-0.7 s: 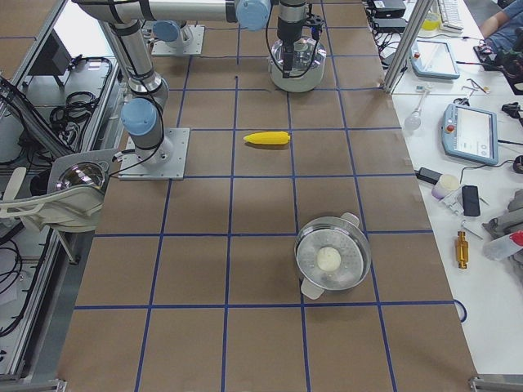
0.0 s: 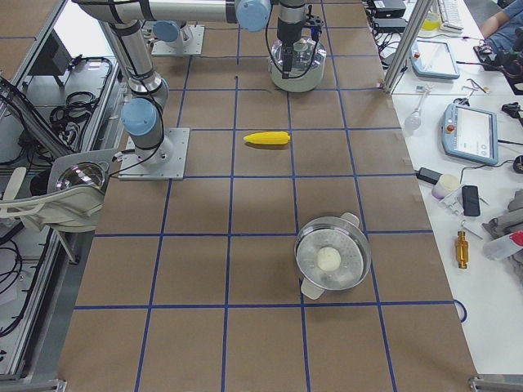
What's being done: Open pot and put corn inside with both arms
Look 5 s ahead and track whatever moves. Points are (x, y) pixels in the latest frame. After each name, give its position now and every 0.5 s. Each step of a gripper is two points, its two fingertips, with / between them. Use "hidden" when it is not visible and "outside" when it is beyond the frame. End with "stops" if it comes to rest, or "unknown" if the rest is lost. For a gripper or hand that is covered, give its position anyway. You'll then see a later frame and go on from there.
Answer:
yellow corn cob: (267, 138) (267, 138) (267, 138) (267, 138) (267, 138) (267, 138) (267, 138) (268, 137) (271, 135) (274, 132) (283, 107)
glass pot lid: (298, 52) (298, 52) (298, 52) (298, 52) (298, 52) (298, 52) (298, 52) (298, 50) (298, 39) (298, 29) (293, 24)
left gripper: (287, 73)/(287, 67) (287, 73)/(287, 67) (286, 73)/(286, 67) (286, 73)/(286, 68) (285, 81)/(285, 75) (281, 103)/(281, 97) (274, 126)/(274, 120) (269, 139)/(269, 134) (272, 138)/(272, 132) (275, 136)/(275, 130) (284, 111)/(284, 105)
right gripper: outside outside outside outside outside outside (305, 40)/(303, 35) (305, 45)/(304, 40) (303, 34)/(302, 30) (301, 24)/(300, 21) (296, 19)/(295, 16)

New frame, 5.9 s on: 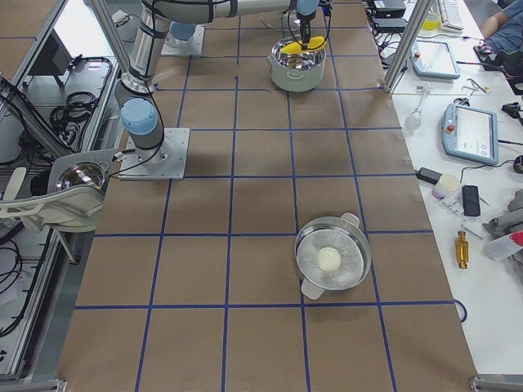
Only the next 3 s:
yellow corn cob: (302, 45) (300, 58) (299, 63) stops
left gripper: (305, 47)/(305, 42) (302, 53)/(301, 47) (306, 51)/(306, 45) (308, 56)/(308, 50) (303, 75)/(303, 69) (295, 76)/(295, 71) (286, 73)/(286, 67)

